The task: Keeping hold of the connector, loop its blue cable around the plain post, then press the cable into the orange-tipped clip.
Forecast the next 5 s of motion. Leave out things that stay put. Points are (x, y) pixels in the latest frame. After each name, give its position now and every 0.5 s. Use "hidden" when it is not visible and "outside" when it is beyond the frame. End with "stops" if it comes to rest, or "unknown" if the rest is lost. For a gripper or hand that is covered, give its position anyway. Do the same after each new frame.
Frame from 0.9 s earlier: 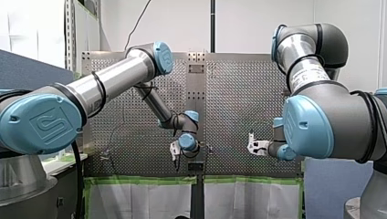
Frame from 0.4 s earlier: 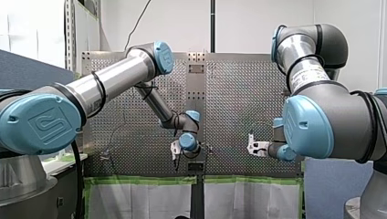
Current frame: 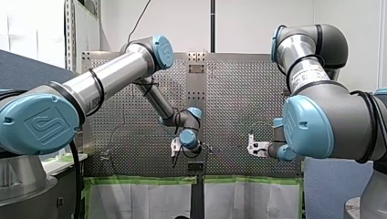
robot's left gripper: (198, 149) (201, 152) (205, 154) (208, 150) (210, 149) (210, 150) (207, 141) (199, 126) (195, 119) stops

